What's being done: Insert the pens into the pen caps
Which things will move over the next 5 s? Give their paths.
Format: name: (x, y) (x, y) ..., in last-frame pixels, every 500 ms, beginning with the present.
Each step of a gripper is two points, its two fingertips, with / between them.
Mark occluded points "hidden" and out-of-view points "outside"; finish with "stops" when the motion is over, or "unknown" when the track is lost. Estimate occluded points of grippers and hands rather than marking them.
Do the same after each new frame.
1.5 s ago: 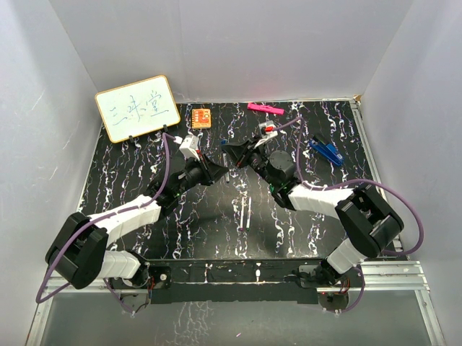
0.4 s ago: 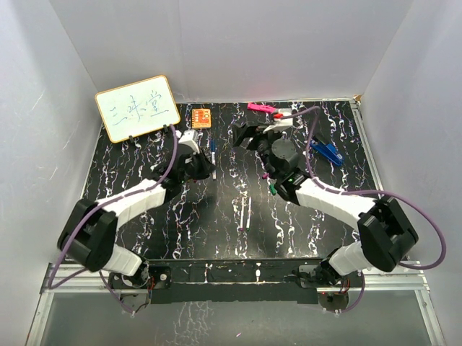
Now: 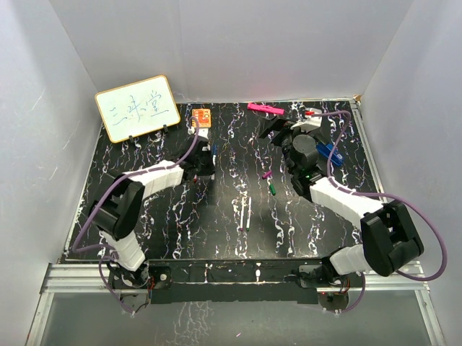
white pen with blue cap: (213, 162) (208, 164) (204, 165) stops
white pen with purple tip: (243, 213) (243, 213) (243, 213) (243, 213) (243, 213) (243, 213) (243, 213) (240, 213) (234, 213) (231, 213) (230, 213)
robot's left gripper: (212, 168)/(214, 168) (207, 170)/(209, 170) (202, 170)/(210, 169) (201, 162)/(211, 161) (228, 187)/(238, 190) (231, 206)/(243, 211) (234, 209)/(245, 214) (232, 210)/(243, 215) (228, 214)/(236, 218) (223, 218)/(230, 221) (222, 215)/(229, 218)
robot's right gripper: (261, 117)/(284, 123) (265, 117)/(286, 123) (263, 118)/(284, 124) (262, 122)/(284, 127) (269, 129)/(278, 131) (270, 132)/(280, 134) (270, 133)/(279, 135) stops

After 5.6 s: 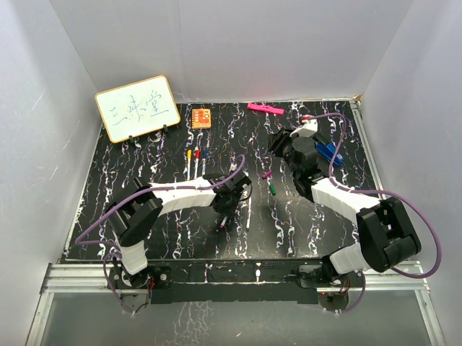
white pen with purple tip: (229, 213) (226, 209) (216, 199) (210, 191) (209, 189) (208, 189) (207, 188) (206, 187) (208, 185) (217, 179) (228, 173)
robot's left gripper: (227, 215)/(229, 215) (226, 213)/(228, 214) (208, 201)/(209, 202) (205, 194)/(207, 195) (204, 192)/(206, 193) (203, 192)/(205, 193) (203, 191)/(205, 191) (201, 189)/(203, 190) (205, 187)/(206, 187) (216, 183)/(218, 183) (232, 179)/(233, 179)
robot's right gripper: (269, 134)/(276, 136) (271, 145)/(276, 146) (262, 156)/(270, 159) (265, 168)/(274, 172) (263, 170)/(272, 173) (263, 171)/(272, 175) (267, 174)/(271, 175) (268, 175)/(271, 176) (268, 174)/(271, 175) (258, 137)/(261, 138) (251, 136)/(253, 136)

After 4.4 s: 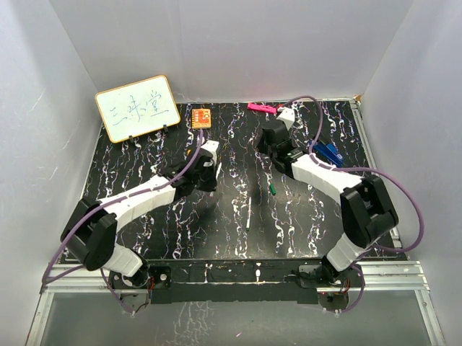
white pen with purple tip: (215, 180) (227, 174) (239, 169) (240, 168) (240, 167) (240, 167) (240, 167) (240, 167) (237, 168) (233, 167) (227, 158)
purple pen cap: hidden hidden (246, 136) (245, 137) (245, 139) (244, 139) (243, 141) (242, 143) (237, 147) (231, 149) (224, 139)
robot's left gripper: (215, 183)/(216, 183) (230, 180)/(231, 180) (241, 173)/(242, 173) (242, 173)/(243, 173) (241, 172)/(242, 172) (241, 172)/(242, 172) (241, 172)/(242, 172) (240, 172)/(242, 172) (238, 172)/(240, 172) (233, 167)/(234, 167) (226, 165)/(228, 165)
robot's right gripper: (259, 140)/(262, 141) (251, 136)/(254, 136) (247, 135)/(249, 134) (245, 134)/(246, 133) (245, 136)/(246, 136) (244, 137)/(246, 137) (243, 139)/(245, 139) (241, 142)/(243, 142) (237, 150)/(238, 149) (231, 148)/(233, 147) (224, 149)/(226, 149)

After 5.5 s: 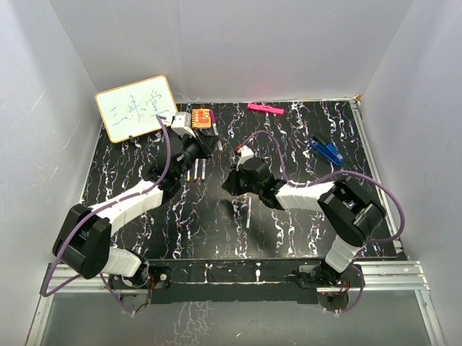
white pen with purple tip: (217, 133) (216, 142) (219, 157) (218, 165) stops
purple pen cap: (212, 116) (214, 126) (221, 142) hidden hidden (219, 154) stops
robot's left gripper: (217, 136)/(219, 136) (216, 143)/(217, 143) (215, 170)/(217, 170) (215, 168)/(218, 167) (211, 167)/(218, 167) (231, 175)/(240, 177) (234, 203)/(244, 207) (238, 207)/(248, 212) (240, 213)/(250, 218) (241, 213)/(251, 219) (244, 211)/(254, 216)
robot's right gripper: (223, 185)/(224, 184) (244, 153)/(251, 153) (271, 144)/(287, 148) (271, 147)/(286, 151) (270, 147)/(286, 152) (275, 159)/(290, 163) (281, 180)/(286, 182) (276, 184)/(284, 186) (275, 186)/(283, 188) (279, 184)/(288, 186) (287, 177)/(296, 180)

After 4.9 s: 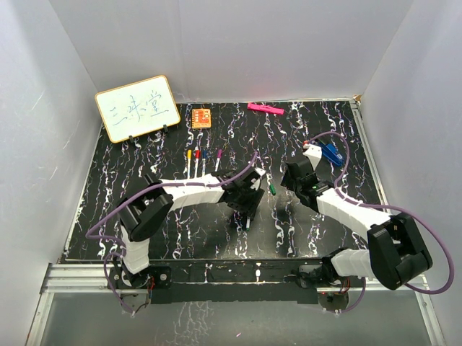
white pen with green tip: (249, 213) (249, 213) (246, 213) (245, 213) (244, 213) (243, 213) (242, 214) (234, 217) (224, 214) (224, 201) (224, 193)
robot's left gripper: (243, 211)/(254, 216) (241, 212)/(249, 216) (238, 213)/(246, 216) (238, 213)/(245, 216) (239, 213)/(247, 218) (239, 216)/(242, 218) (240, 217)/(241, 218) (234, 220)/(235, 221) (224, 212)/(226, 213) (225, 202)/(226, 203) (224, 193)/(226, 194)
robot's right gripper: (287, 178)/(295, 180) (287, 176)/(296, 179) (287, 176)/(296, 179) (284, 180)/(293, 182) (283, 180)/(292, 183) (283, 180)/(292, 183) (278, 183)/(287, 185) (270, 185)/(280, 187) (267, 185)/(276, 186) (267, 186)/(275, 186) (266, 188)/(271, 188)

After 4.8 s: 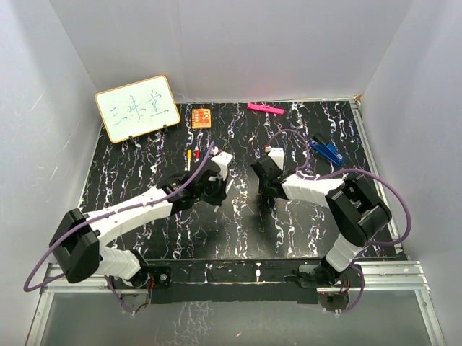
white pen with green tip: (224, 195) (223, 192) (223, 190) (229, 178) (244, 168) (247, 167) (251, 165) (252, 165) (251, 165) (251, 162) (251, 159)
green pen cap: hidden hidden hidden (261, 136) (259, 133) (257, 135) (255, 137) (254, 138) stops
robot's left gripper: (224, 195)/(226, 196) (222, 193)/(224, 194) (223, 191)/(225, 192) (230, 177)/(231, 178) (245, 169)/(246, 170) (253, 165)/(254, 166) (253, 166)/(254, 167) (252, 166)/(254, 167) (252, 166)/(253, 166) (251, 165)/(253, 166) (251, 157)/(252, 158)
robot's right gripper: (265, 188)/(272, 188) (268, 189)/(270, 189) (258, 174)/(260, 174) (260, 136)/(262, 136) (259, 132)/(261, 131) (257, 133)/(258, 133) (255, 136)/(256, 136) (254, 136)/(256, 136) (254, 137)/(255, 137) (253, 140)/(255, 139) (251, 140)/(253, 140)

